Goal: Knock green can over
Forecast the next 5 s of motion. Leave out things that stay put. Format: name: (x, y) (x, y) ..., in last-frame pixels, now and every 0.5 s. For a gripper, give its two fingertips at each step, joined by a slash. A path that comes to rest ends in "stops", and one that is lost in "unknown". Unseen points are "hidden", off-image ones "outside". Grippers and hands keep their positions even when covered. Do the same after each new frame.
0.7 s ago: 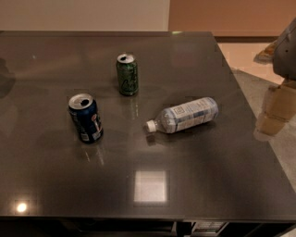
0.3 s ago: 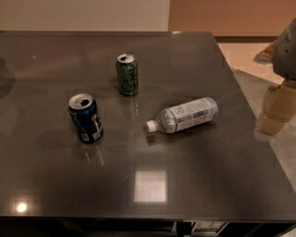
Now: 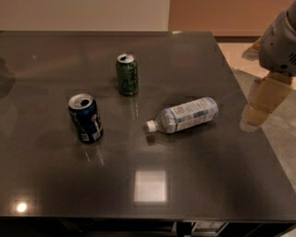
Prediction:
green soda can: (128, 75) (128, 75) (128, 75) (128, 75) (128, 75) (128, 75) (128, 75) (128, 75) (128, 74) (129, 74) (133, 69)
robot gripper: (247, 127)/(245, 56) (214, 109)/(217, 48) (182, 95)/(190, 42) (157, 88)/(168, 42) (141, 84)/(153, 45) (131, 81)/(142, 48) (125, 81)/(136, 49) (122, 82)/(134, 50) (121, 79)/(130, 56) (122, 76)/(128, 62) (128, 72)/(133, 58)

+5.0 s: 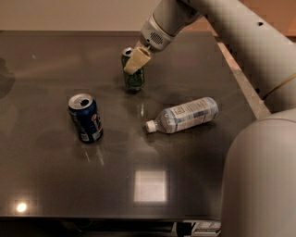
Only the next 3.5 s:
green soda can: (133, 69) (145, 65) (156, 65) (159, 70) (160, 74) (159, 77) (155, 83) (151, 87)
robot gripper: (128, 72)/(133, 58) (141, 69)/(144, 55) (152, 70)/(154, 56) (156, 75)/(157, 60) (157, 79)/(159, 64) (157, 83)/(158, 68) (158, 89)/(157, 69) (159, 95)/(156, 69)

